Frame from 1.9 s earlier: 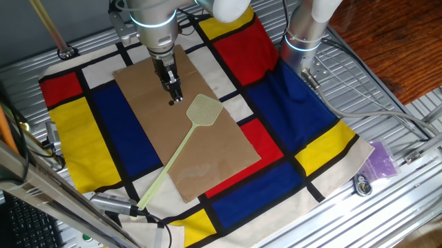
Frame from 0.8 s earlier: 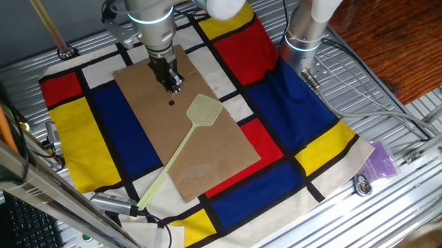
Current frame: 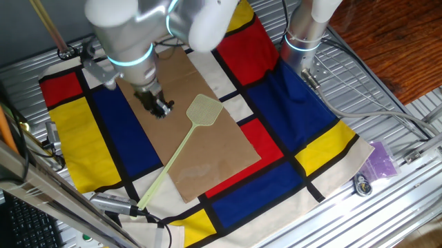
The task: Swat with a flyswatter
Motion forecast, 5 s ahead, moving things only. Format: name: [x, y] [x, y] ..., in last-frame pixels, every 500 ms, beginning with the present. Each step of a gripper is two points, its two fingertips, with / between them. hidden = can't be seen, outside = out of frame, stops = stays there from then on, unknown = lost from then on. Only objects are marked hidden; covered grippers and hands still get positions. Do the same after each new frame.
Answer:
gripper: [160, 116]/[160, 116] [159, 131]/[159, 131] [154, 141]/[154, 141] [154, 143]/[154, 143] [154, 143]/[154, 143] [155, 142]/[155, 142] [155, 142]/[155, 142] [155, 142]/[155, 142] [160, 159]/[160, 159] [163, 167]/[160, 165] [163, 167]/[159, 165]

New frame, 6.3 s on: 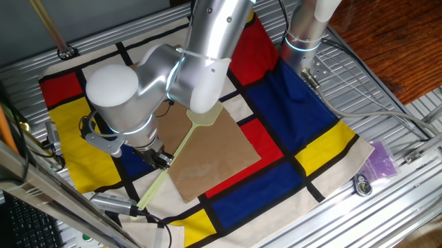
gripper: [163, 167]/[159, 165] [164, 167]/[159, 164] [163, 168]/[158, 165] [163, 168]/[158, 165] [164, 169]/[159, 167] [163, 175]/[158, 173] [164, 177]/[157, 173] [166, 178]/[156, 173] [166, 179]/[159, 175] [165, 178]/[161, 175] [165, 175]/[162, 174]

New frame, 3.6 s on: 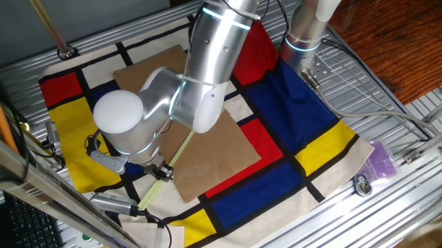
pale green flyswatter: [185, 143] [185, 143] [182, 144] [180, 139] [176, 134] [171, 134] [171, 134] [171, 135] [172, 133] [176, 130] [174, 134]
gripper: [166, 179]/[156, 173] [165, 179]/[160, 176] [166, 177]/[161, 175] [165, 174]/[162, 173] [165, 166]/[162, 165] [167, 165]/[164, 164] [168, 164]/[165, 164] [168, 164]/[165, 164] [169, 164]/[166, 163] [169, 167]/[165, 167] [168, 172]/[165, 171]

